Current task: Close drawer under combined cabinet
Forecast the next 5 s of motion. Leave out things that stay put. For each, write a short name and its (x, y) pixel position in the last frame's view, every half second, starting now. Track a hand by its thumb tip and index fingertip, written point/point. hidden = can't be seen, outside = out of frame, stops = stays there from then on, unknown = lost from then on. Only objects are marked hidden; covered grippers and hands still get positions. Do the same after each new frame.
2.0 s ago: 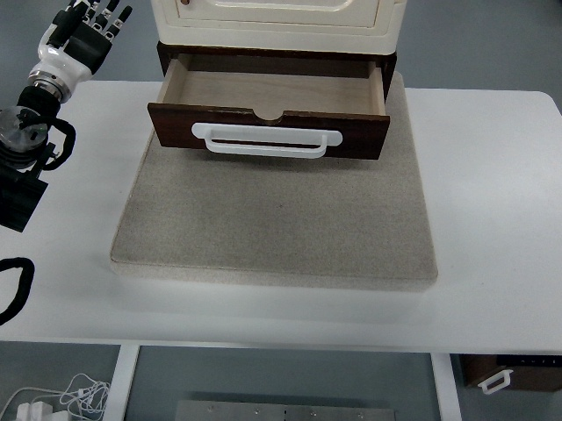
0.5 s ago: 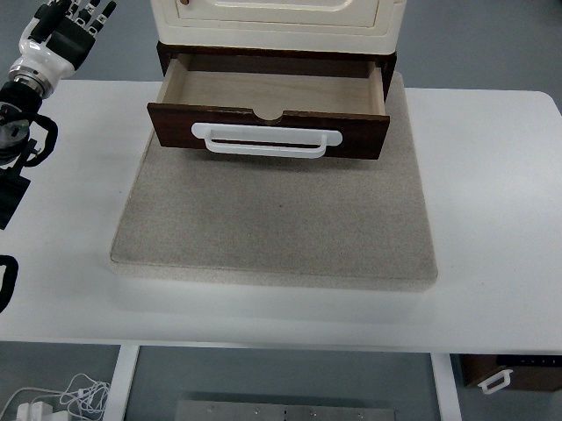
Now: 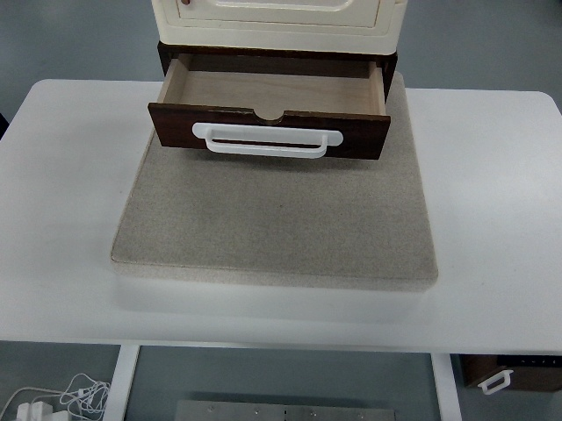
dark wooden drawer with white handle: (270, 109) (270, 109) (270, 109) (270, 109) (270, 109) (270, 109) (270, 109) (270, 109) (270, 107) (271, 102) (272, 95)
black and white five-fingered robot hand: outside outside outside outside outside (288, 276)/(374, 210) (251, 282)/(325, 229) (237, 264)/(302, 216) (242, 241)/(301, 193) (244, 221)/(299, 173) (250, 205)/(298, 156)

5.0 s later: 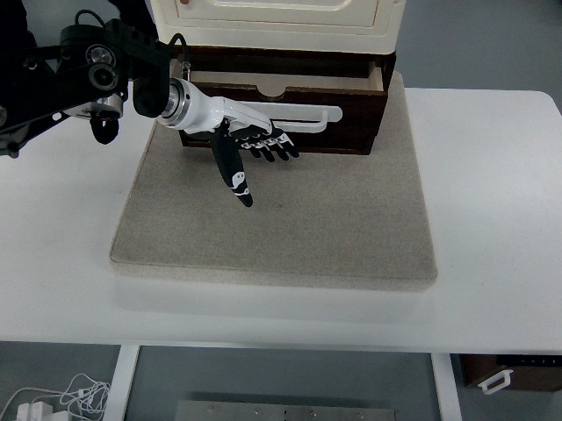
dark wooden drawer with white handle: (272, 96) (273, 90) (274, 84) stops
black and white five-fingered robot hand: (249, 205)/(298, 156) (255, 193)/(295, 141) (255, 173)/(289, 118) (258, 170)/(292, 115) (258, 166)/(290, 111) (255, 164)/(287, 108) (290, 131)/(324, 75) (345, 60)/(383, 7) outside outside outside

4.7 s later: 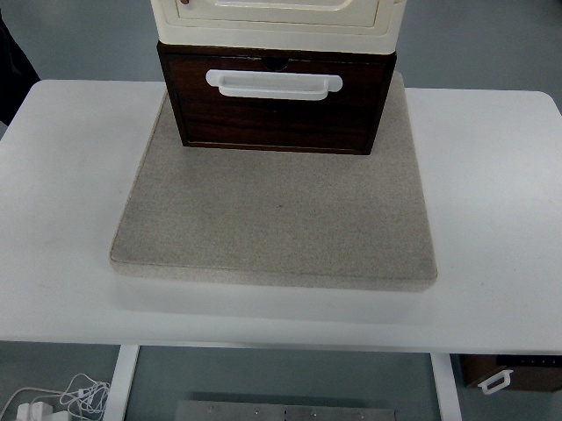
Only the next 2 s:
black and white five-fingered robot hand: outside outside (21, 2)/(37, 0) (88, 21)/(104, 3) (96, 18)/(111, 1)

